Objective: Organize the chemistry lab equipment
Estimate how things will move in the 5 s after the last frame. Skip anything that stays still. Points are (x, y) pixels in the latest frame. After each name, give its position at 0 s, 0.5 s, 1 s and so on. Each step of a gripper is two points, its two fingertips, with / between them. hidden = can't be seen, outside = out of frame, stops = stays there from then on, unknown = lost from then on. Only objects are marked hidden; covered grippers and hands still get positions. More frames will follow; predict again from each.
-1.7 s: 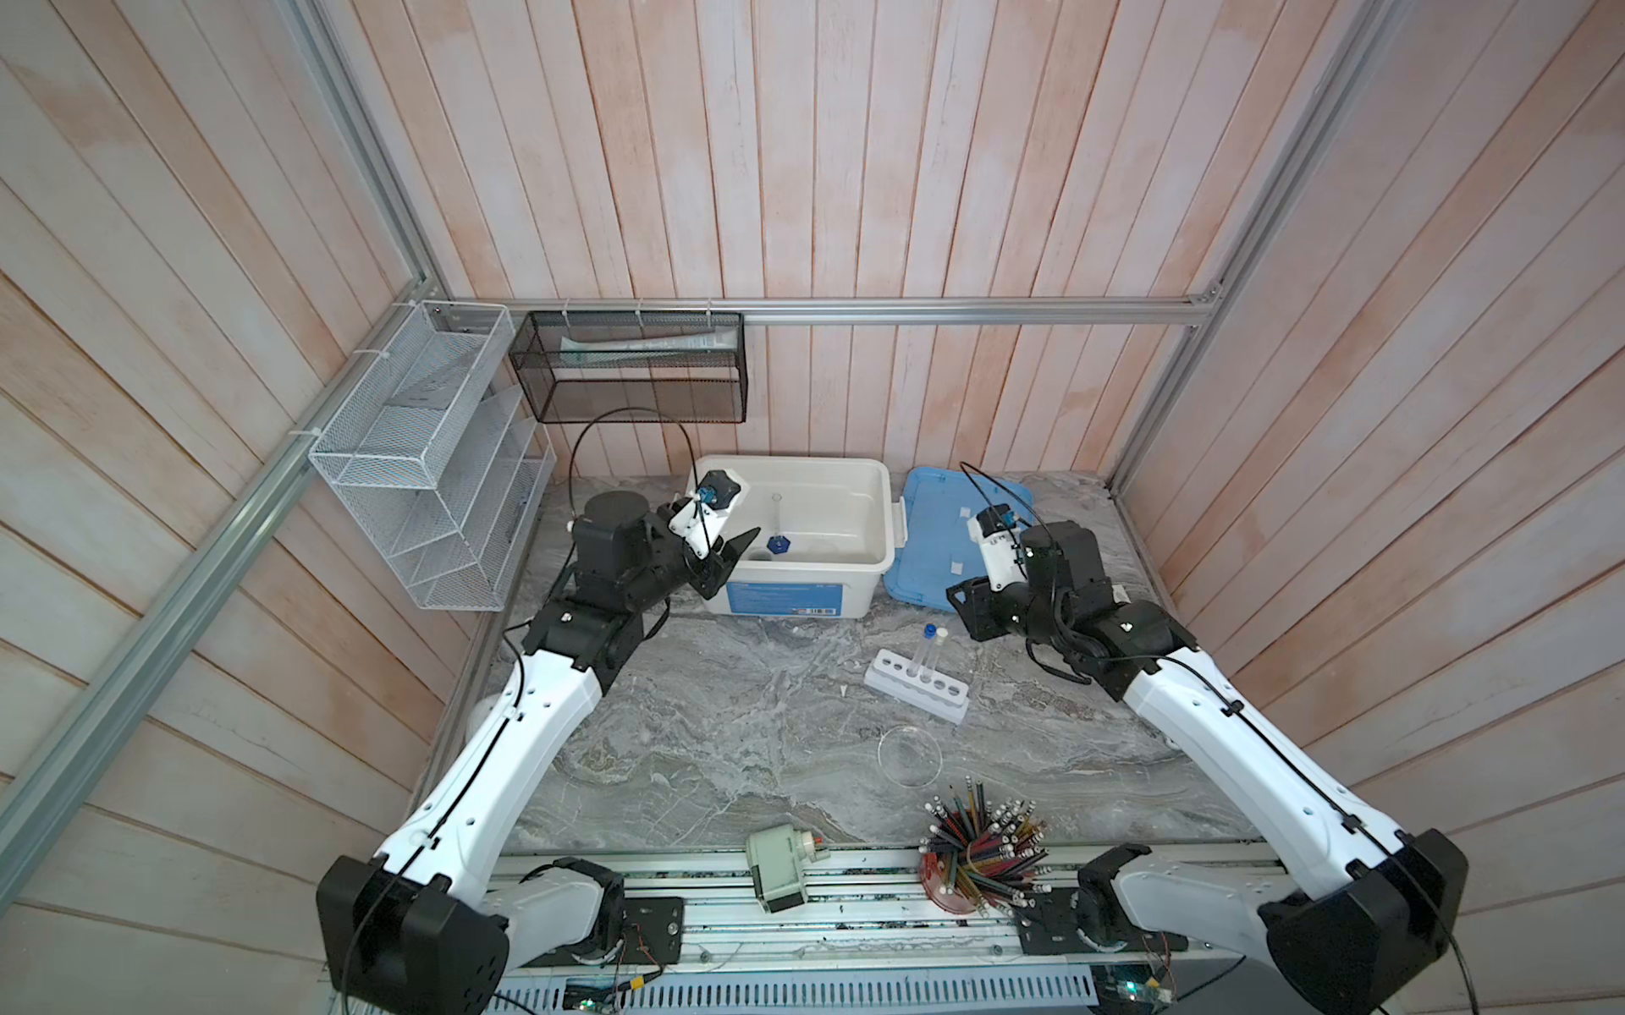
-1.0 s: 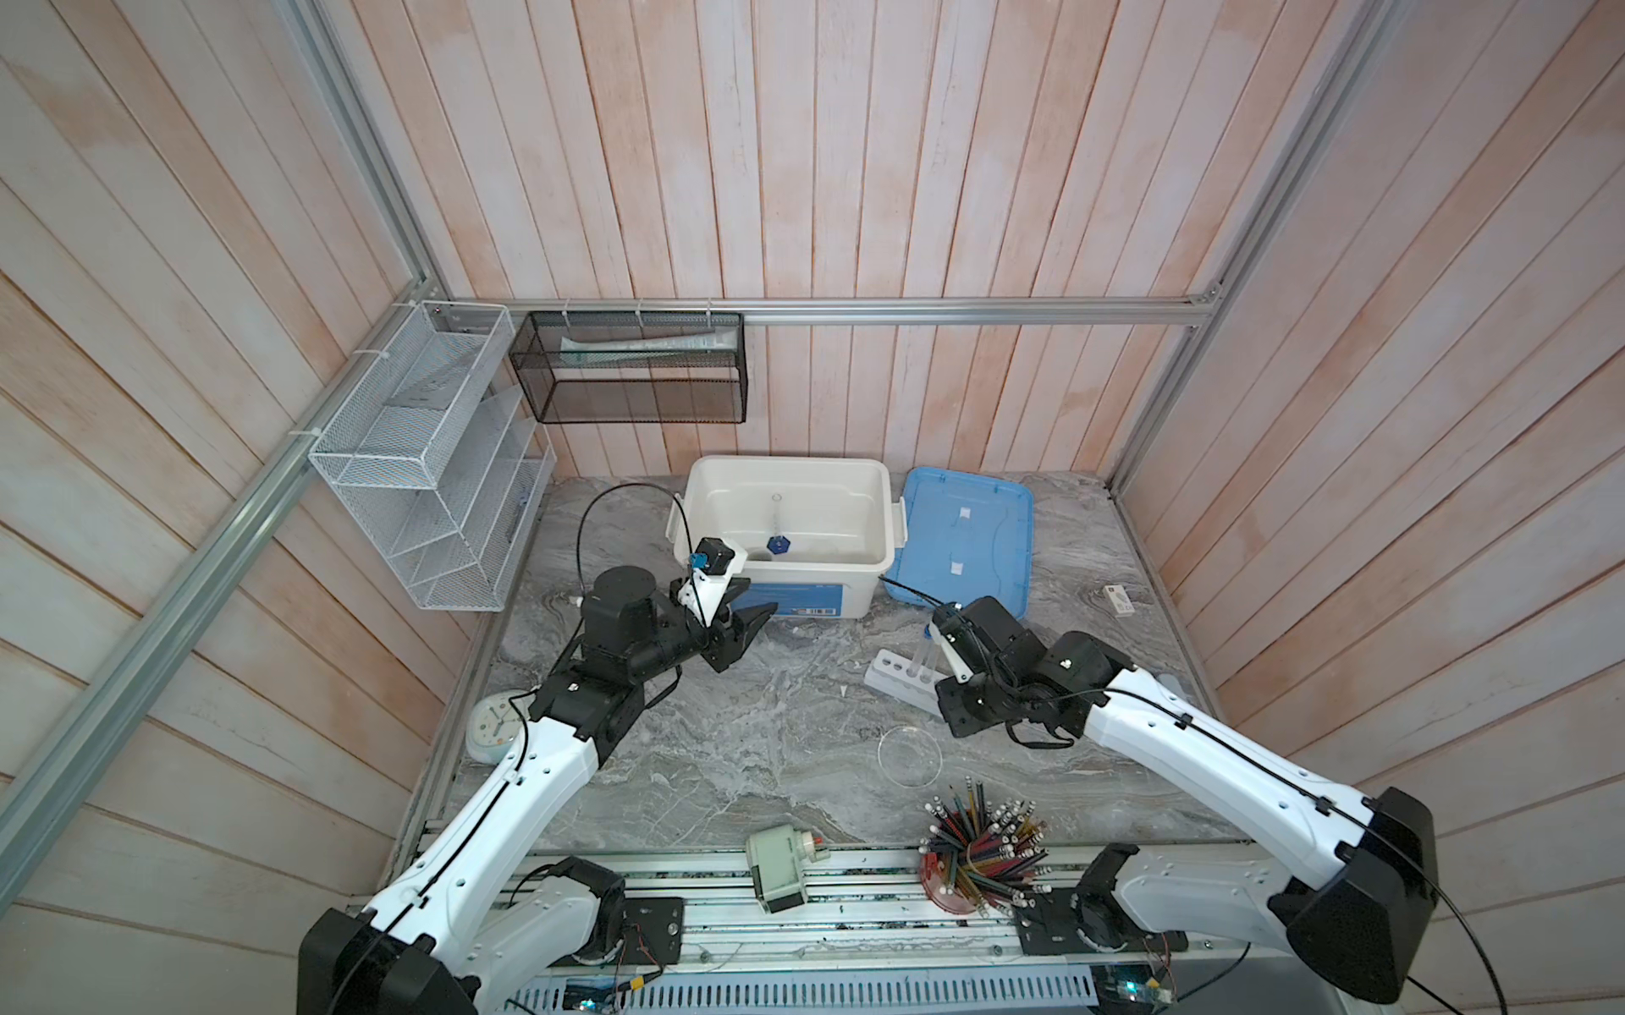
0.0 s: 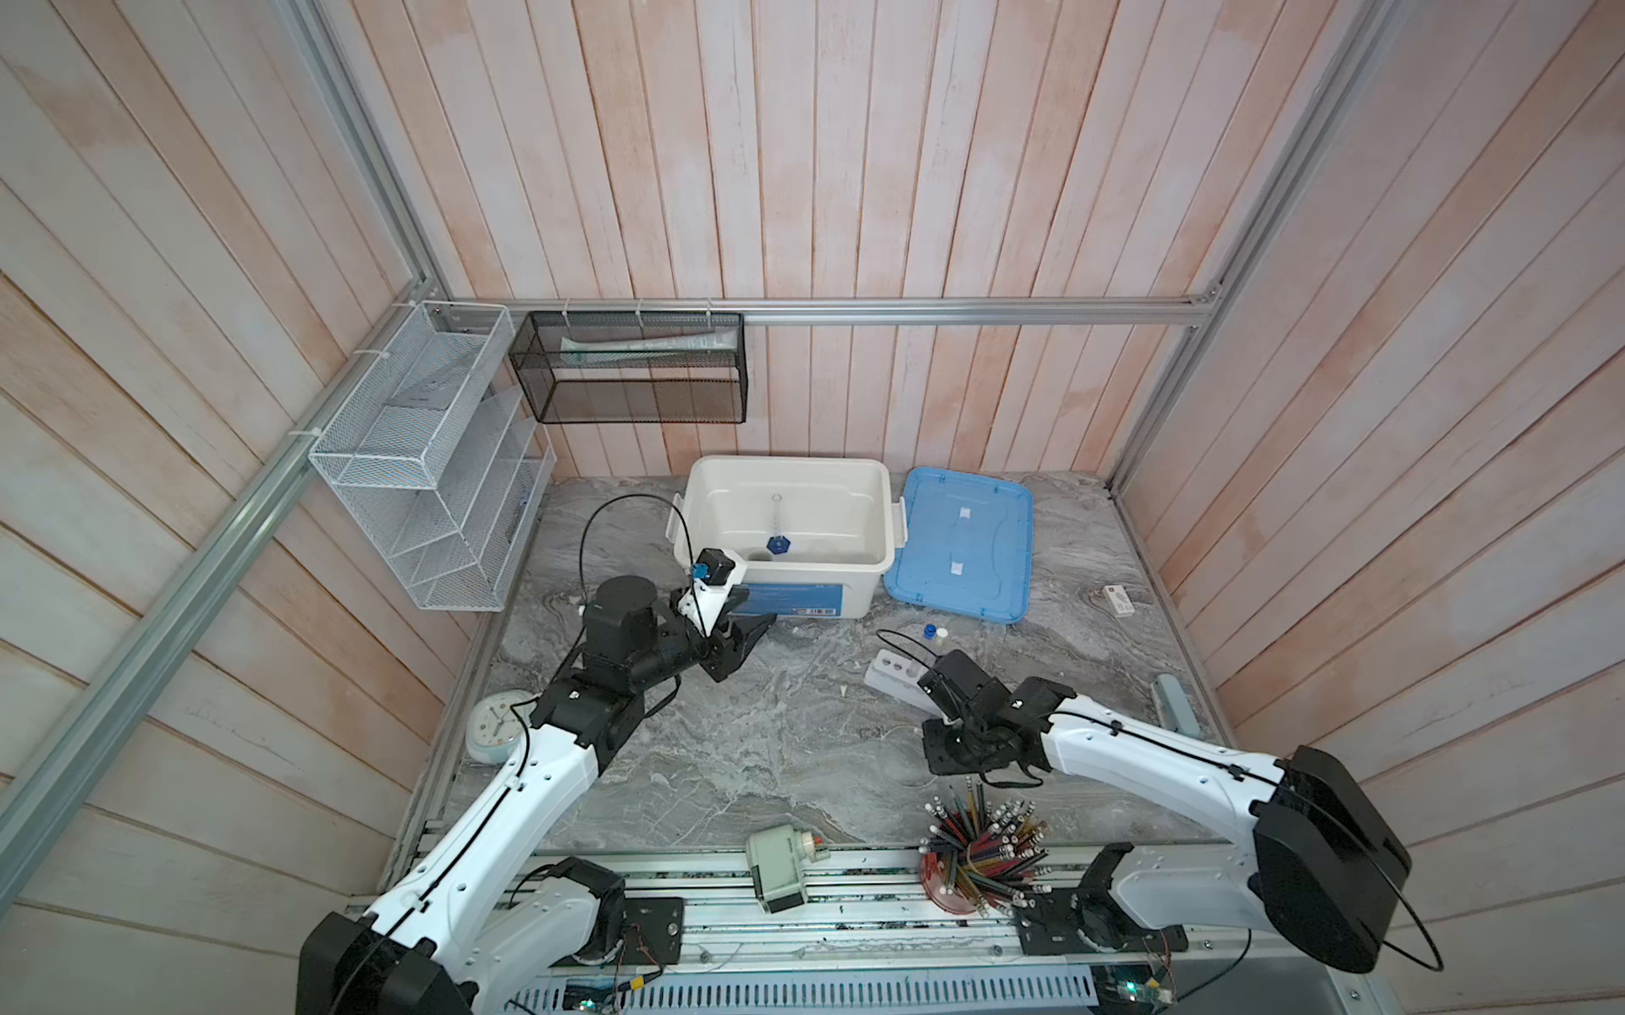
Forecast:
clear petri dish: (909, 754) (896, 755) (874, 751) (844, 739) (825, 731) (817, 726) (813, 715) (804, 624) (799, 544) (793, 521) (790, 529)
robot's left gripper: (750, 594)/(775, 617) (750, 596)/(774, 620) (749, 596)/(774, 620) (747, 594)/(772, 618) (747, 594)/(772, 618) (743, 591)/(769, 615) (736, 590)/(763, 613) (690, 566)/(723, 586) stops
robot's right gripper: (931, 754)/(948, 753) (921, 757)/(936, 757) (887, 753)/(900, 752) (860, 741)/(870, 740) (845, 732)/(854, 730) (842, 732)/(848, 730) (840, 715)/(842, 714) (836, 612)/(837, 611) (834, 518)/(835, 518) (822, 511)/(824, 510) (813, 520)/(814, 519)

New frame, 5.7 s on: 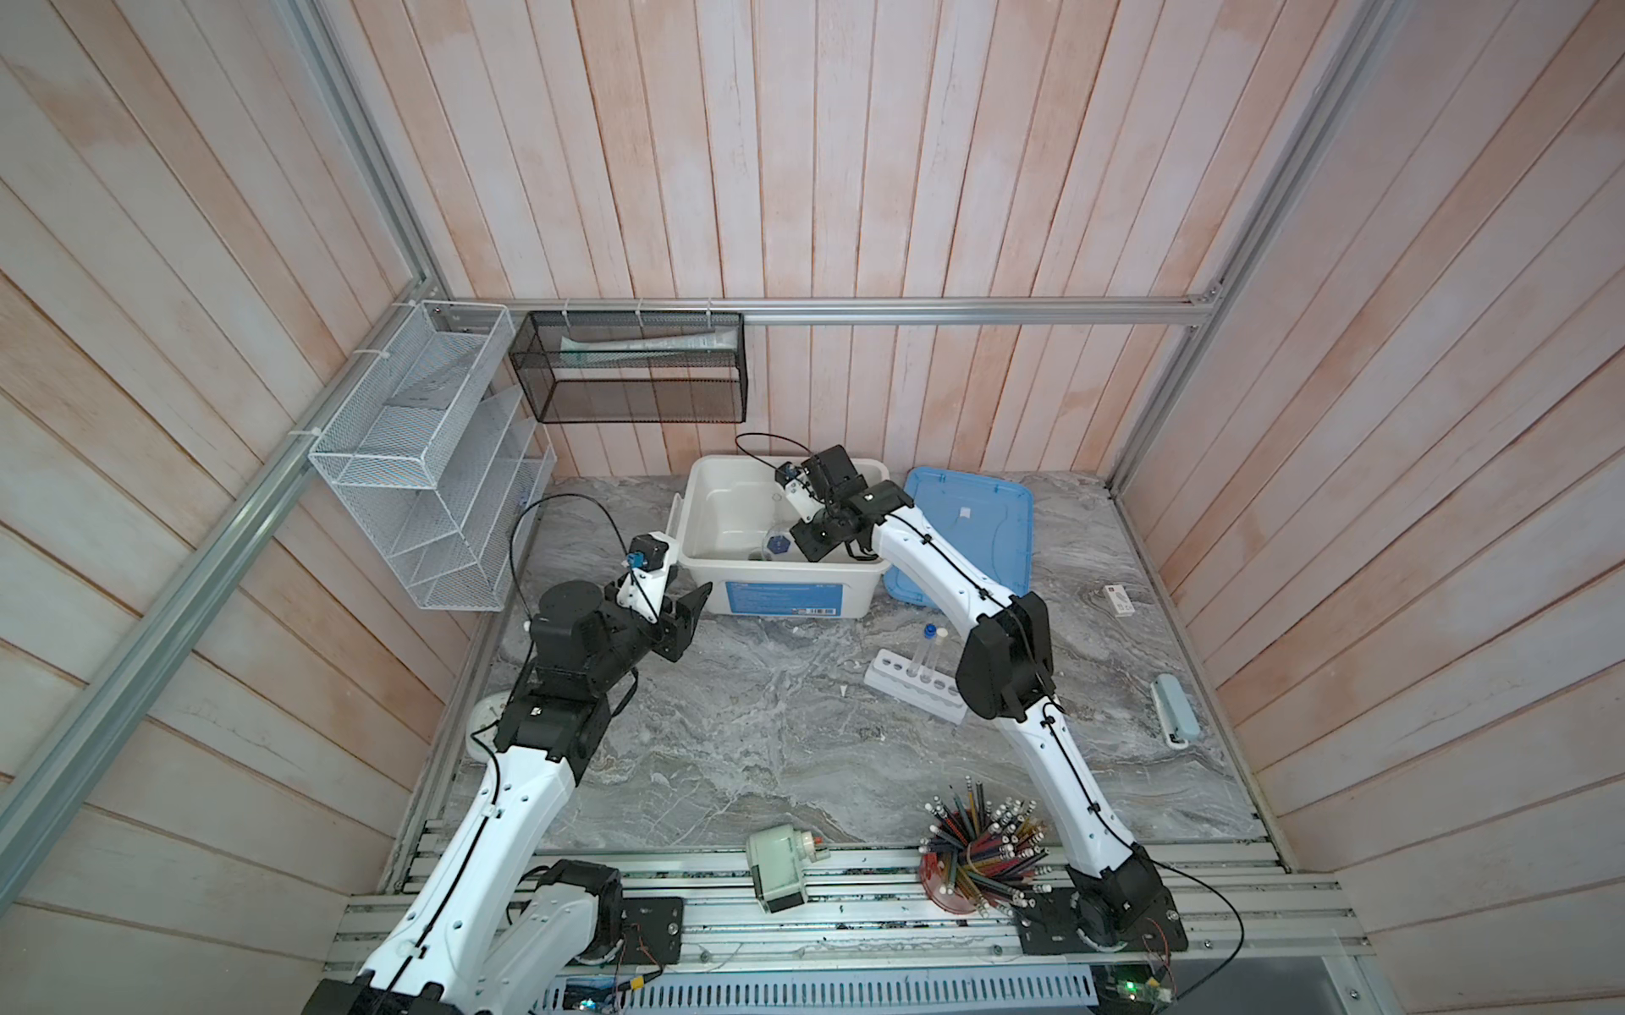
robot's left gripper: (678, 570)/(710, 586) (678, 570)/(710, 586) (678, 570)/(709, 586) (678, 571)/(709, 586) (677, 570)/(708, 586) (674, 567)/(706, 584) (678, 568)/(709, 584) (674, 546)/(715, 560) (630, 532)/(691, 534) (611, 546)/(681, 552) (613, 553)/(682, 561)
robot's right gripper: (803, 536)/(804, 535) (805, 538)/(806, 537) (803, 541)/(803, 541) (804, 547)/(805, 546) (801, 545)/(808, 540) (803, 504)/(812, 498) (834, 477)/(846, 470) (953, 519)/(972, 515) (1043, 566)/(1065, 571) (1039, 581)/(1059, 586) (1030, 571)/(1047, 576)

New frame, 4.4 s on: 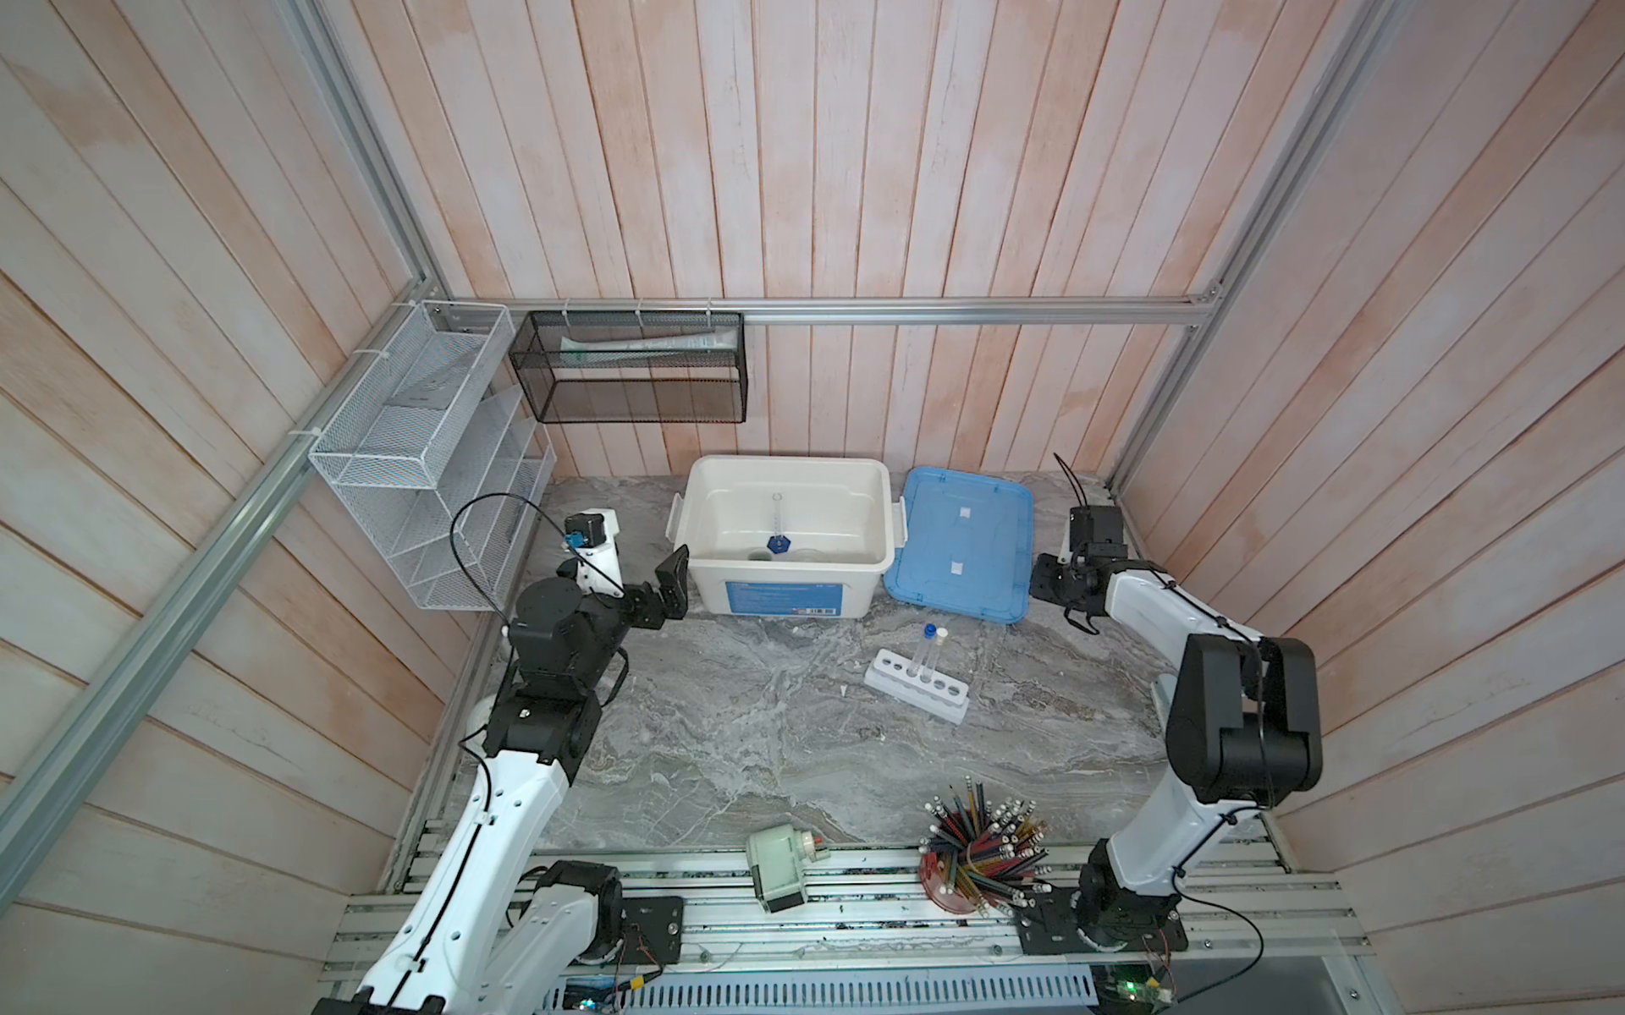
robot's right gripper: (1039, 581)/(1059, 587) (1031, 573)/(1049, 579) (1028, 582)/(1042, 588) (1018, 592)/(1030, 601) (1012, 604)/(1024, 614) (1010, 612)/(1022, 622) (1012, 612)/(1019, 617) (1021, 614)/(1027, 619) (1025, 613)/(1031, 619) (1026, 615)/(1033, 620) (1025, 622)/(1038, 632)

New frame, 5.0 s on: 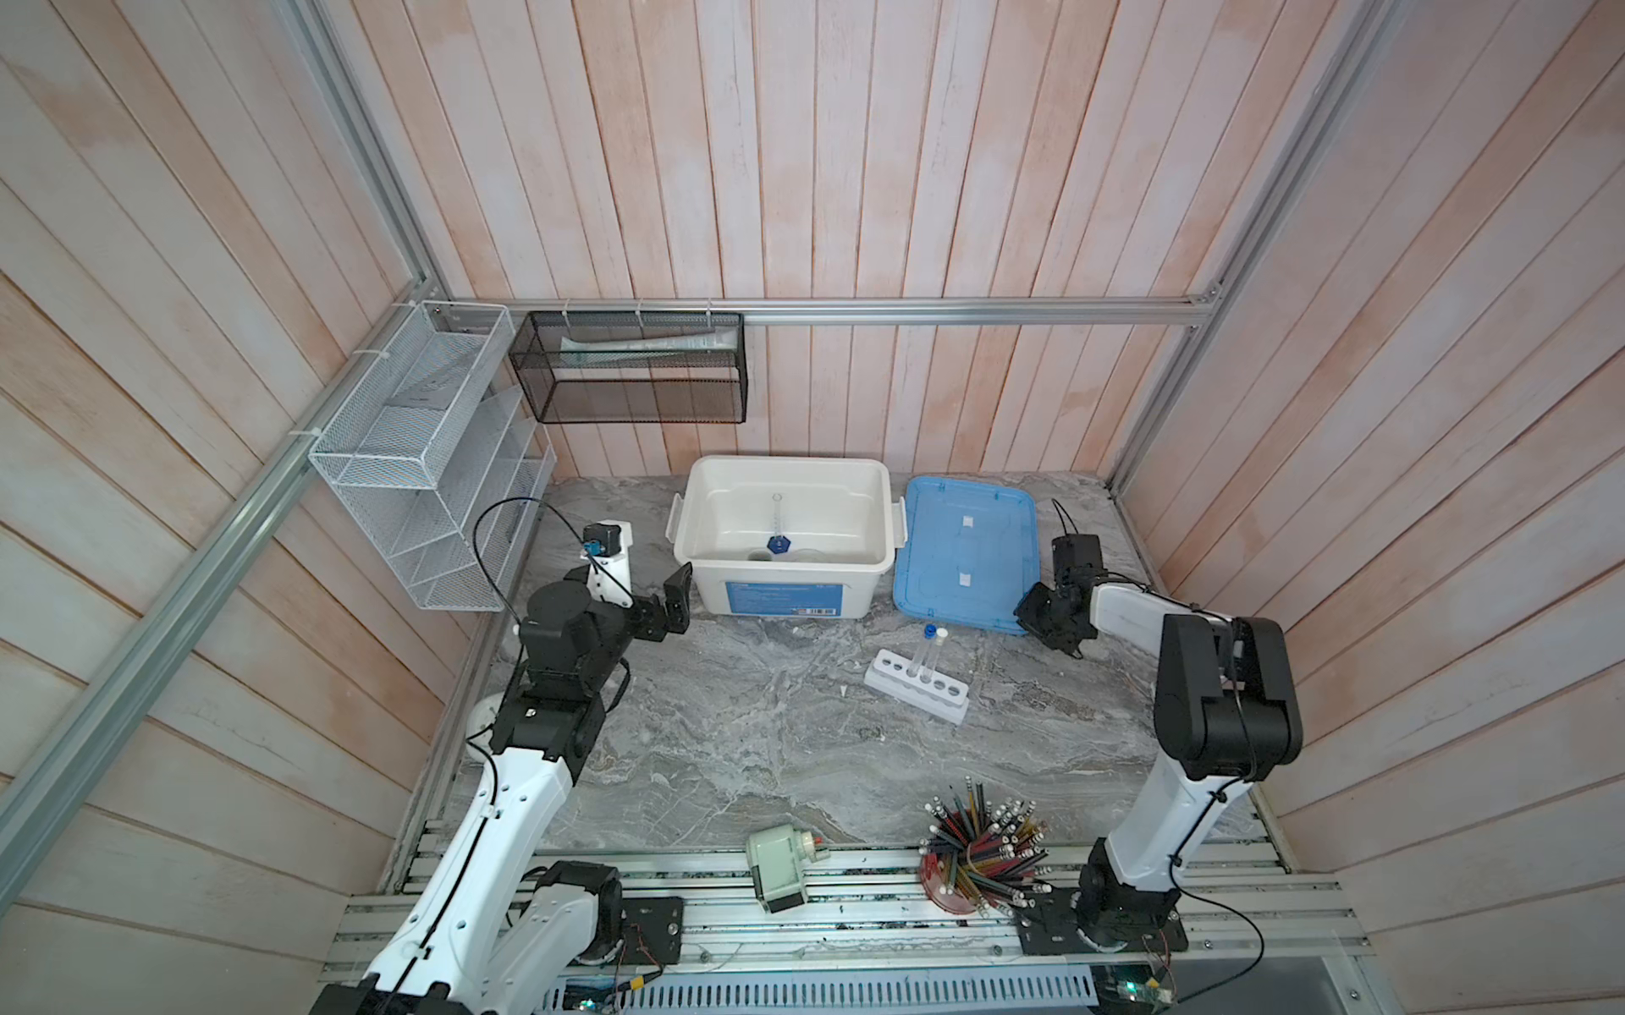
blue plastic lid: (967, 551) (972, 553) (975, 553) (983, 549) (1002, 545) (1034, 505) (1045, 480) (1018, 469) (986, 475) (974, 469) (964, 468)
robot's left gripper: (622, 559)/(689, 567) (623, 560)/(690, 568) (624, 561)/(691, 569) (625, 564)/(691, 572) (651, 554)/(716, 570) (693, 543)/(756, 565) (768, 543)/(823, 572) (847, 537)/(893, 568) (874, 517)/(917, 545) (892, 516)/(928, 542) (902, 512)/(925, 530)
robot's right gripper: (1025, 622)/(1038, 632) (1032, 622)/(1042, 630) (1038, 621)/(1048, 629) (1044, 622)/(1045, 623) (1065, 618)/(1067, 619) (1113, 585)/(1115, 587) (1141, 575)/(1143, 576) (1119, 562)/(1121, 563) (1100, 562)/(1102, 563) (1087, 558)/(1089, 559) (1074, 561)/(1076, 562)

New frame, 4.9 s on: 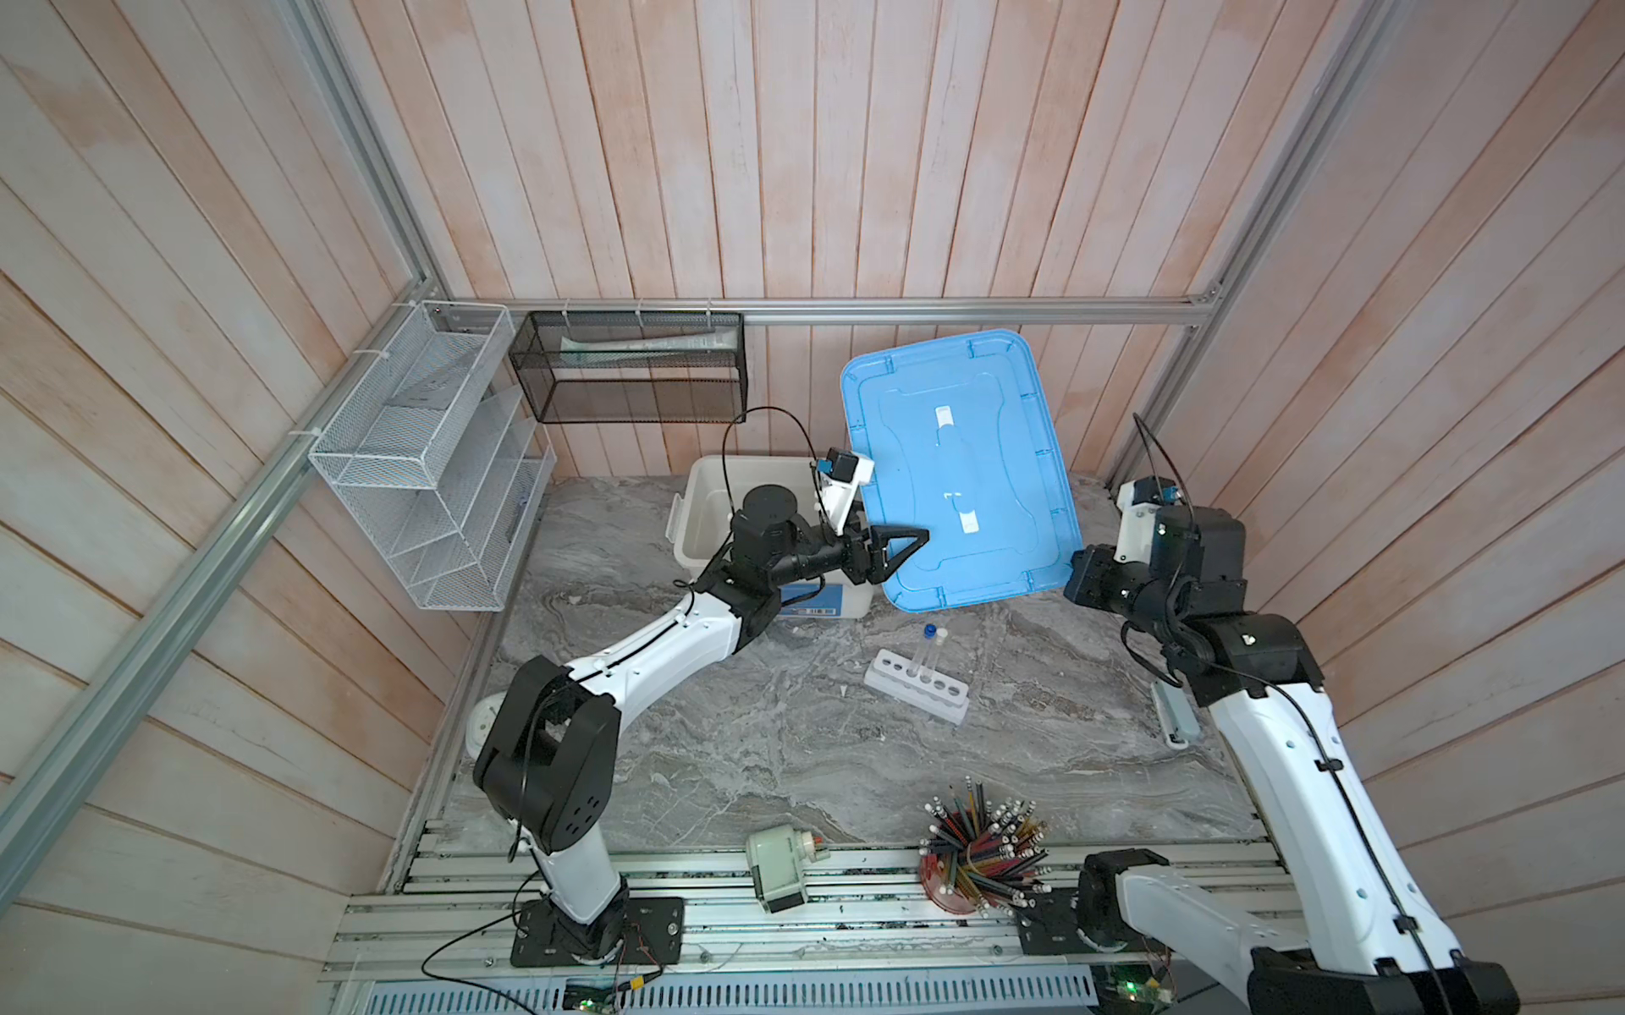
blue plastic lid: (962, 469) (970, 460) (972, 454) (952, 444) (861, 388) (780, 421) (778, 453) (795, 473) (808, 483) (815, 488) (815, 501)
robot's left gripper: (901, 513)/(927, 535) (906, 511)/(917, 519) (908, 509)/(913, 513) (887, 503)/(892, 508) (787, 459)/(797, 466) (702, 475)/(710, 483) (716, 485)/(721, 492) (734, 498)/(736, 505) (762, 515)/(764, 522) (765, 517)/(767, 524) (763, 509)/(774, 552)
robot's right gripper: (1076, 556)/(1078, 557) (1071, 561)/(1072, 561) (1065, 557)/(1067, 557) (1049, 539)/(1075, 544) (1075, 487)/(1107, 494) (1015, 457)/(1034, 466) (988, 451)/(999, 467) (943, 454)/(954, 473) (921, 458)/(931, 474) (923, 462)/(925, 469) (917, 475)/(918, 480)

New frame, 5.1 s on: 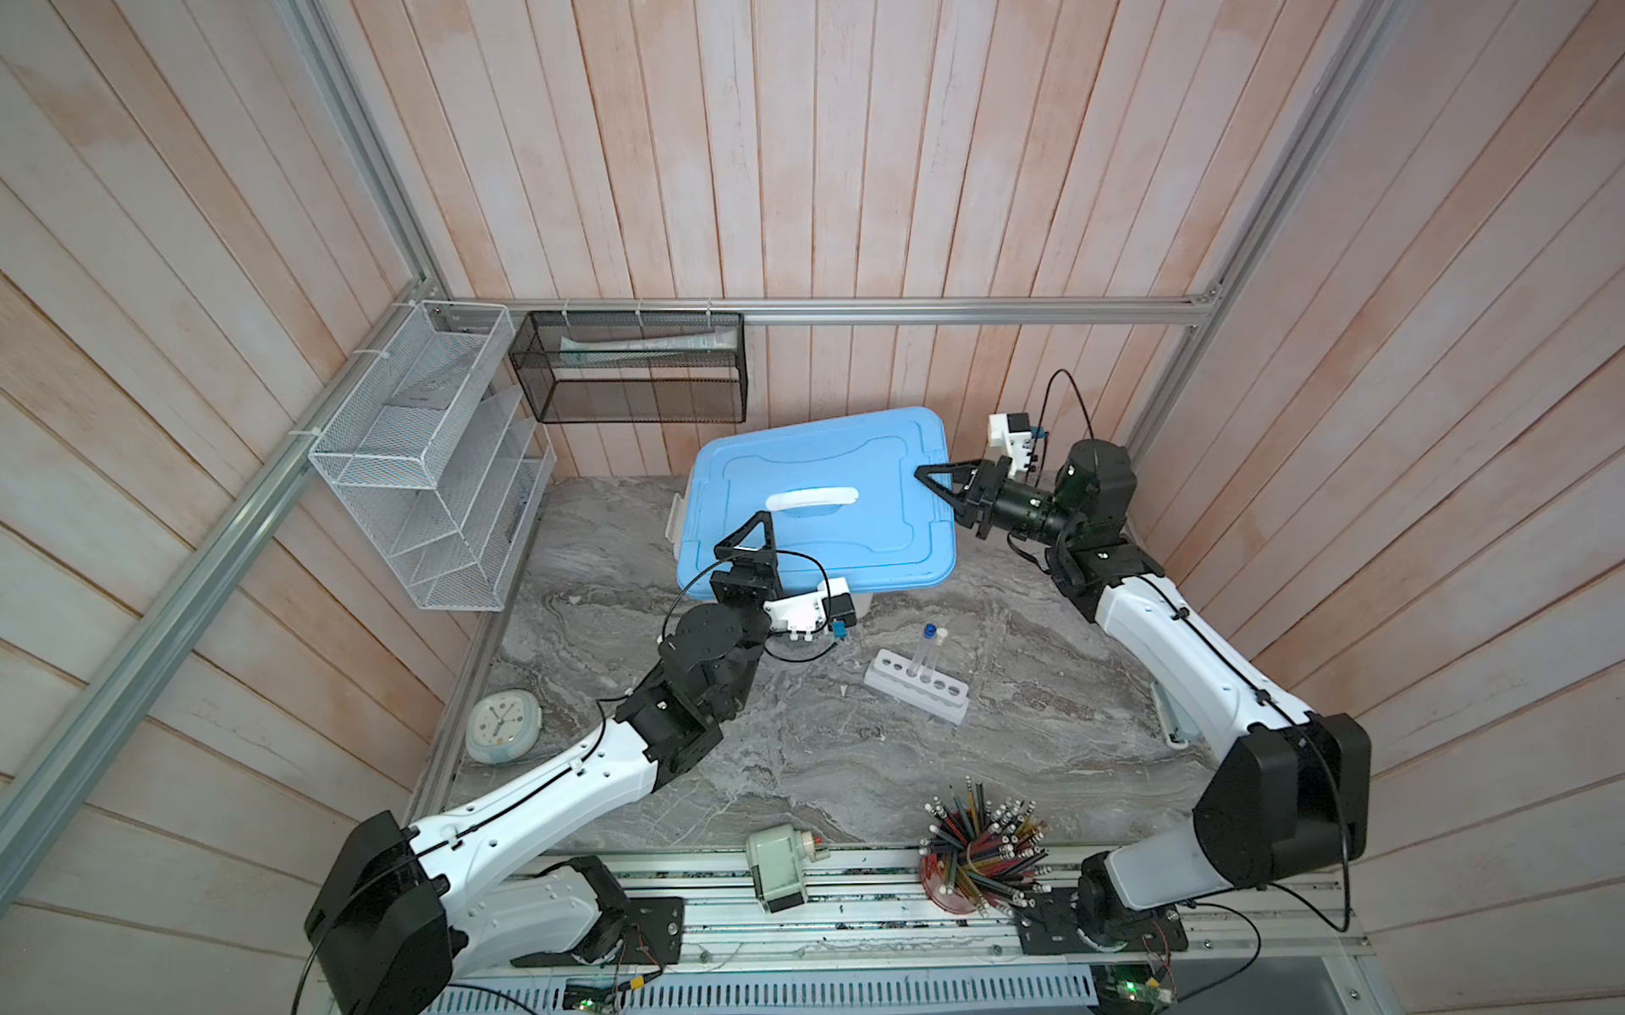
robot's left gripper: (766, 515)/(778, 560) (769, 542)/(788, 594) (769, 552)/(792, 605) (754, 569)/(788, 623) (731, 555)/(787, 609) (593, 506)/(676, 522) (605, 522)/(680, 533) stops
robot's right gripper: (917, 472)/(918, 477) (911, 460)/(911, 464) (906, 458)/(905, 462) (894, 472)/(893, 476) (892, 463)/(891, 467) (882, 466)/(881, 470) (872, 463)/(871, 467) (870, 466)/(869, 470) (869, 468)/(868, 475) (880, 478)/(879, 486) (890, 492)/(889, 501)

